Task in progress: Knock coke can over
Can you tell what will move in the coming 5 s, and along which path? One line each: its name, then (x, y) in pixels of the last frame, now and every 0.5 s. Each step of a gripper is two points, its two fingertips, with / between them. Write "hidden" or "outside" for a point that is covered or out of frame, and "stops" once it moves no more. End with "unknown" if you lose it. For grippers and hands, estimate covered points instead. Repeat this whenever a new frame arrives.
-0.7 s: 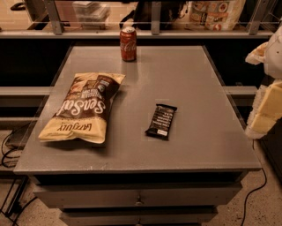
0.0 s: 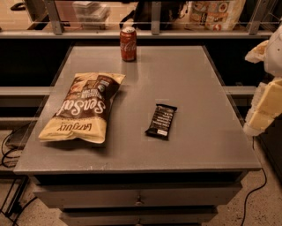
robot gripper: (249, 131)/(247, 58) (241, 118)/(243, 52) (234, 105)/(240, 43) (227, 92)/(236, 33) (220, 79)/(232, 23) (201, 70)/(216, 23) (182, 62)/(199, 23) (164, 56)/(183, 23) (156, 55)/(174, 25) (148, 57)/(166, 29) (137, 58)/(154, 33)

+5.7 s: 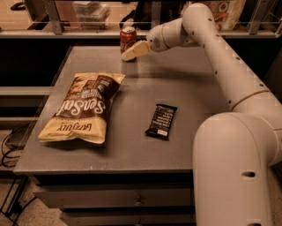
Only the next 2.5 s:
red Coke can: (128, 44) (128, 44) (128, 44) (127, 42) (131, 39) (144, 42)
robot gripper: (124, 57)/(141, 36) (121, 52)/(135, 35) (118, 45)/(126, 38) (118, 43)/(124, 37) (122, 40)/(127, 34) (136, 46)/(140, 39)

